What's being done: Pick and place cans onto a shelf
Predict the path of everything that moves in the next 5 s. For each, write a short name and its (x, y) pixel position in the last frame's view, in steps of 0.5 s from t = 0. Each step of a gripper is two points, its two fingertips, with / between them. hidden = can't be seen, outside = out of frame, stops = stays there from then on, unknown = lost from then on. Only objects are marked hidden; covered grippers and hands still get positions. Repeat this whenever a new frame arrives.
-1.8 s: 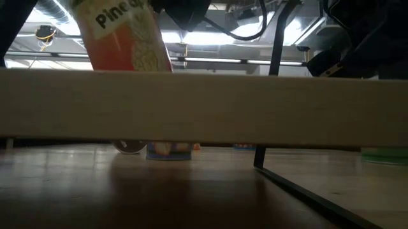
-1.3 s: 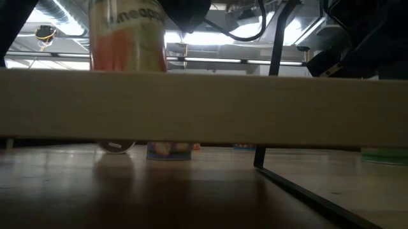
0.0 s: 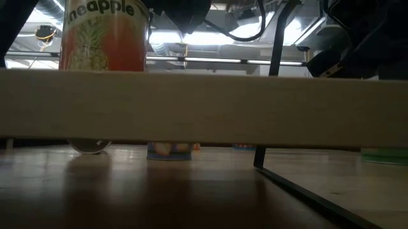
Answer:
green can: (390, 124) (390, 124) (390, 124) (390, 124) (390, 124) (390, 124) (390, 124) (390, 124) (390, 124) (377, 124) (327, 114)
can with white sticker on metal end: (89, 133) (105, 133) (120, 133) (129, 133) (120, 133) (111, 133) (103, 133) (96, 133) (110, 133) (122, 133) (126, 133)
left gripper: (89, 27)/(149, 19) (83, 6)/(143, 0) outside outside outside (127, 47)/(157, 46) stops
right gripper: (310, 71)/(323, 77) (308, 58)/(321, 67) (309, 20)/(321, 33) (315, 19)/(330, 30) (337, 65)/(372, 70) (354, 103)/(405, 103) (356, 110)/(407, 110) (357, 118)/(407, 118) (358, 121)/(407, 121) (348, 122)/(398, 122) (303, 111)/(352, 112)

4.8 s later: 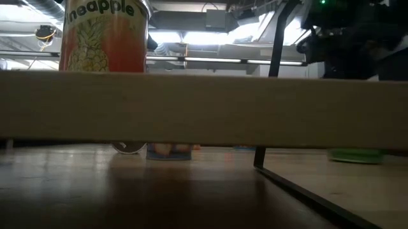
green can: (356, 124) (284, 100) (252, 105) (230, 117) (208, 129) stops
can with white sticker on metal end: (128, 133) (123, 133) (114, 133) (103, 133) (92, 133) (105, 133) (114, 133) (102, 133) (93, 133) (99, 133) (113, 133)
left gripper: (127, 47)/(157, 46) (127, 47)/(157, 46) (127, 47)/(157, 46) (127, 47)/(157, 46) (127, 47)/(157, 46) (129, 47)/(159, 45) (136, 46)/(166, 45) (144, 43)/(179, 40) (155, 49)/(195, 51) (164, 99)/(214, 101) (177, 121)/(227, 122)
right gripper: (330, 121)/(384, 121) (264, 96)/(304, 100) (234, 101)/(270, 104) (213, 113)/(247, 115) (193, 126)/(224, 126) (212, 105)/(242, 105) (241, 73)/(271, 68) (260, 92)/(292, 90) (285, 114)/(316, 114) (300, 127)/(331, 127) (300, 127)/(331, 127)

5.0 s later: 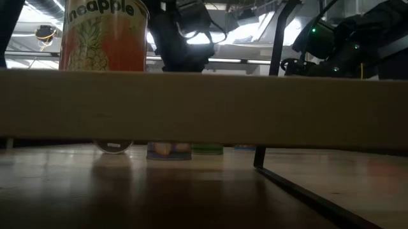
green can: (208, 129) (209, 129) (208, 129) (200, 128) (181, 68) hidden (48, 17) (35, 20) (27, 33) (23, 35) (21, 36)
can with white sticker on metal end: (113, 133) (105, 133) (95, 133) (93, 133) (104, 133) (111, 133) (101, 133) (95, 133) (97, 133) (107, 133) (110, 133)
left gripper: (177, 121)/(227, 122) (187, 126)/(229, 126) (192, 126)/(224, 126) (184, 125)/(215, 125) (163, 63)/(196, 61) (103, 23)/(143, 20) (36, 8)/(90, 15) (4, 10)/(70, 17) (0, 23)/(65, 29) stops

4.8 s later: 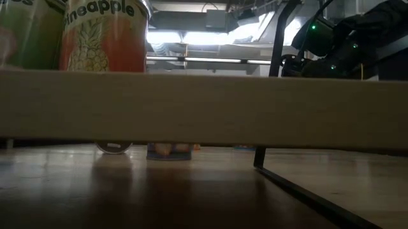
can with white sticker on metal end: (113, 133) (104, 133) (98, 133) (106, 133) (111, 133) (101, 133) (98, 133) (100, 133) stops
left gripper: (0, 25)/(62, 31) (0, 25)/(64, 31) (0, 25)/(65, 31) outside outside (113, 35)/(150, 35) (147, 69)/(183, 70) (153, 91)/(191, 91) (159, 112)/(199, 113) (165, 127)/(204, 128) (171, 132)/(203, 132)

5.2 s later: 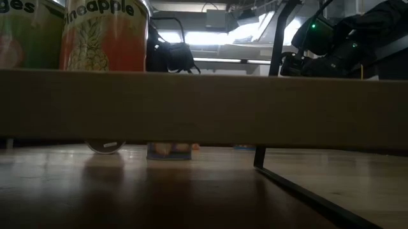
small orange and green can: (189, 135) (187, 135) (186, 135) (186, 82) (187, 29) hidden hidden hidden hidden hidden hidden
left gripper: (175, 133)/(200, 133) (176, 133)/(199, 133) (174, 133)/(197, 133) (172, 80)/(194, 76) (171, 27)/(191, 19) outside outside outside outside outside outside

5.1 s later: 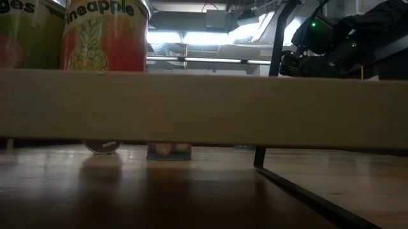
can with white sticker on metal end: (103, 133) (99, 133) (102, 133) (108, 133) (108, 133) (105, 133) (112, 133) (105, 133) stops

